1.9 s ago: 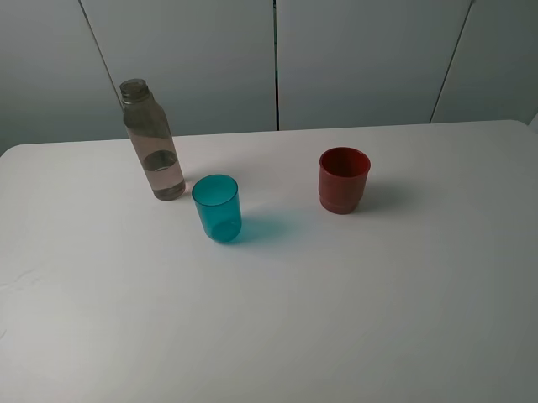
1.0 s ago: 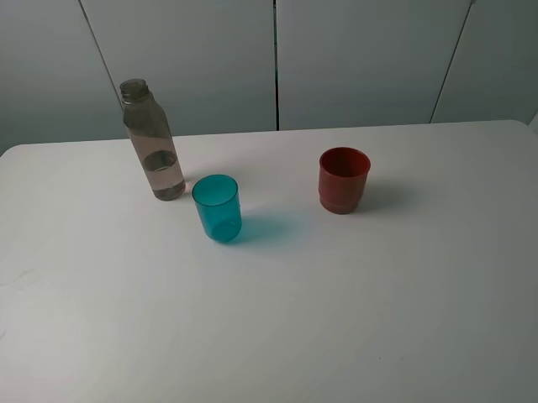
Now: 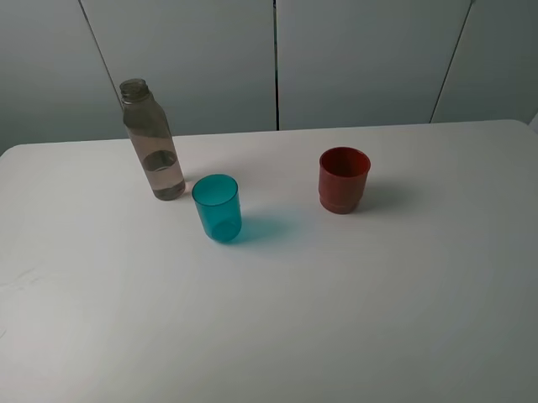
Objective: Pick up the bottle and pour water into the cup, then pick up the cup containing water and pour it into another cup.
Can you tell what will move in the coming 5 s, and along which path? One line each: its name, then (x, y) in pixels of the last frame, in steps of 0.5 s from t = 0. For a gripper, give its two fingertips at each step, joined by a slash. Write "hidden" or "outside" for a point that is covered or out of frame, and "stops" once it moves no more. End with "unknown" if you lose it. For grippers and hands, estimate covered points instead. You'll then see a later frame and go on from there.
black robot gripper: outside outside (19, 185)/(0, 166) (56, 190)/(16, 171) (96, 199)/(50, 179) (114, 188)/(75, 170) (128, 180)/(96, 160) (139, 174)/(110, 152) (149, 167)/(121, 143) (166, 166)/(138, 143) (176, 161)/(148, 140)

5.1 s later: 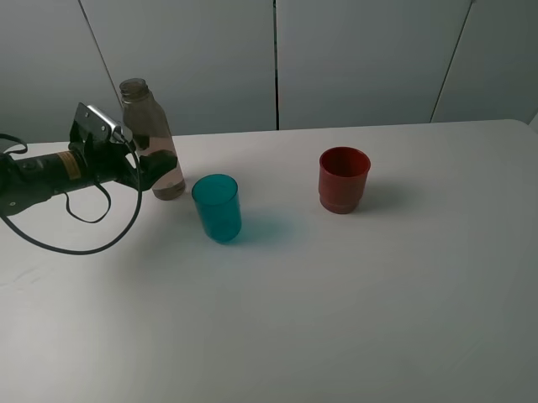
smoky transparent bottle: (153, 141) (153, 141) (161, 139) (161, 139) (161, 139) (163, 138) (158, 123) (156, 112) (159, 113) (163, 115) (171, 118)
black robot gripper: (177, 160)/(150, 139) (185, 153)/(156, 135) (193, 149)/(164, 131) (195, 149)/(166, 130) (195, 147)/(166, 129) (192, 143)/(169, 129) (188, 128)/(163, 113) (185, 120)/(159, 102) (185, 128)/(161, 100) (184, 137)/(163, 98) (189, 145)/(173, 101)

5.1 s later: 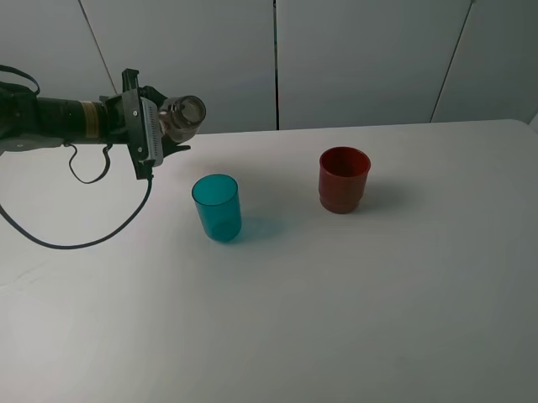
smoky transparent bottle: (173, 119) (174, 126) (176, 131) (177, 132) (177, 134) (179, 135) (183, 136) stops
black robot gripper: (191, 147)/(177, 102) (189, 150)/(185, 107) (186, 152)/(191, 110) (184, 152)/(192, 111) (182, 152)/(193, 111) (183, 151)/(197, 112) (185, 150)/(201, 114) (187, 149)/(204, 115) stops

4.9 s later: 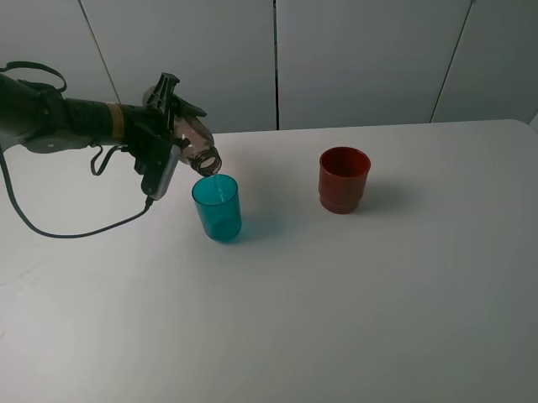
smoky transparent bottle: (186, 134) (188, 133) (189, 130) (190, 126) (192, 120) (194, 113) (196, 111) (197, 107) (198, 106) (199, 111) (195, 112)
black robot gripper: (190, 143)/(207, 114) (193, 141)/(210, 112) (196, 138)/(212, 111) (198, 137)/(215, 109) (201, 132)/(218, 103) (204, 128)/(221, 98) (204, 126)/(223, 98) (205, 122)/(224, 95) (207, 121)/(226, 95) (207, 125)/(226, 97) (207, 129)/(216, 93)

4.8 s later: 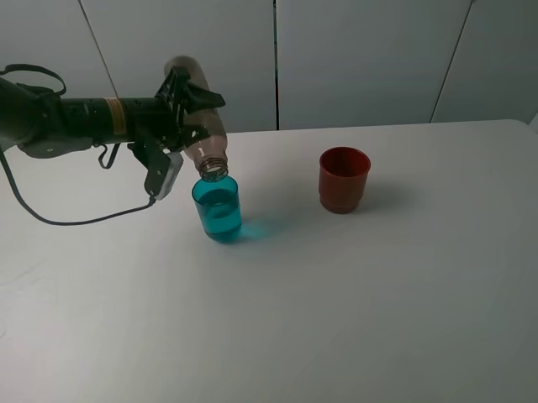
smoky transparent bottle: (199, 119) (185, 95) (174, 86) (173, 88) (189, 100) (200, 109) (202, 113) (202, 116) (203, 120) stops
black robot gripper: (208, 133)/(225, 102) (204, 118)/(196, 74) (201, 109)/(179, 70) (205, 102)/(181, 80) (218, 110)/(196, 93) (227, 121)/(209, 101) (228, 125)/(211, 105) (229, 128)/(211, 108) (229, 131)/(212, 112) stops

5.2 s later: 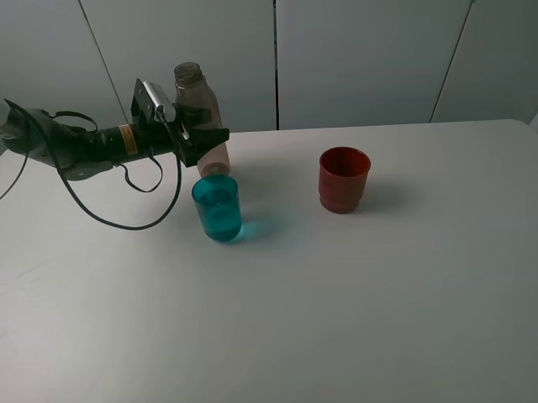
black robot gripper: (230, 133)/(211, 113) (229, 135)/(210, 117) (231, 137)/(212, 117) (233, 140)/(214, 118) (235, 142)/(215, 118) (233, 139)/(213, 114) (230, 145)/(210, 121) (220, 151)/(201, 126) (210, 158)/(192, 131) (198, 159)/(182, 137) (179, 172)/(161, 150)

